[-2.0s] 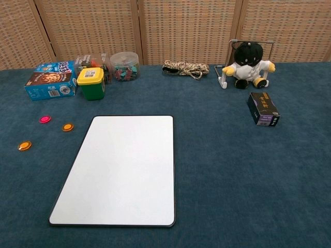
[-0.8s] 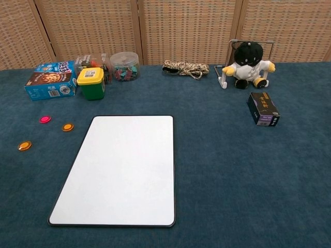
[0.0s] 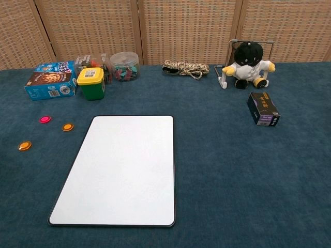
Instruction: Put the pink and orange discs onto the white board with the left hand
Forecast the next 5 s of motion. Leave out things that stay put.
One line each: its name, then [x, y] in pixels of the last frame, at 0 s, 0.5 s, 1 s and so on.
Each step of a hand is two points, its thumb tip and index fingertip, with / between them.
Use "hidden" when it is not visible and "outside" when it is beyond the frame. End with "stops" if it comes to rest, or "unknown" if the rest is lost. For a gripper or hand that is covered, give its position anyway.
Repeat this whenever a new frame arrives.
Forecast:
pink disc: hidden hidden hidden [79, 122] [115, 146] [118, 159] stops
orange disc: [68, 127] [68, 127] [68, 127] [68, 127] hidden hidden [68, 127] [68, 127] [68, 128] [72, 118] [109, 121]
silver and black robot hand: outside outside outside [73, 128]/[83, 116] [107, 148]/[118, 134] [94, 143]/[114, 117] [56, 125]/[68, 111] [59, 131]/[70, 120] [65, 133]/[71, 124] [69, 123]/[76, 115] [106, 126]/[113, 117]

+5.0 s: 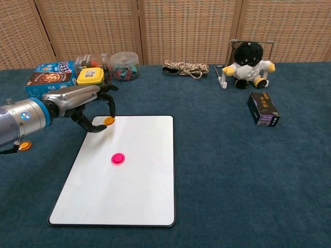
orange disc: [109, 121] [118, 130] stops
orange disc: [25, 146] [25, 146] [25, 146] [25, 146] [25, 146] [24, 146] [32, 141] [72, 123] [93, 124] [95, 130] [95, 131]
silver and black robot hand: [106, 126]/[113, 117] [90, 124]/[104, 96] [37, 139]/[52, 119] [19, 148]/[33, 133] [21, 152]/[33, 139] [21, 152]/[30, 142] [30, 147]/[38, 136] [69, 128]/[77, 118] [91, 130]/[97, 120] [74, 129]/[86, 107] [48, 125]/[60, 109]

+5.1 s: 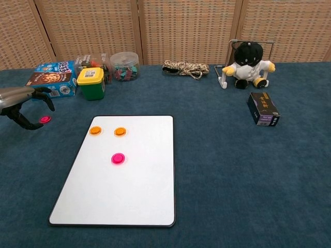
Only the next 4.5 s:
pink disc: [45, 119] [45, 119] [45, 120] [45, 119] [59, 116] [85, 139] [88, 153] [89, 154] stops
silver and black robot hand: [43, 125]/[54, 111] [43, 124]/[52, 111] [43, 126]/[50, 115] [44, 124]/[49, 115] [56, 121]/[63, 112] [82, 146]/[91, 134] [85, 160]/[95, 148] [86, 161]/[95, 150] [84, 162]/[97, 147] [82, 162]/[101, 141]

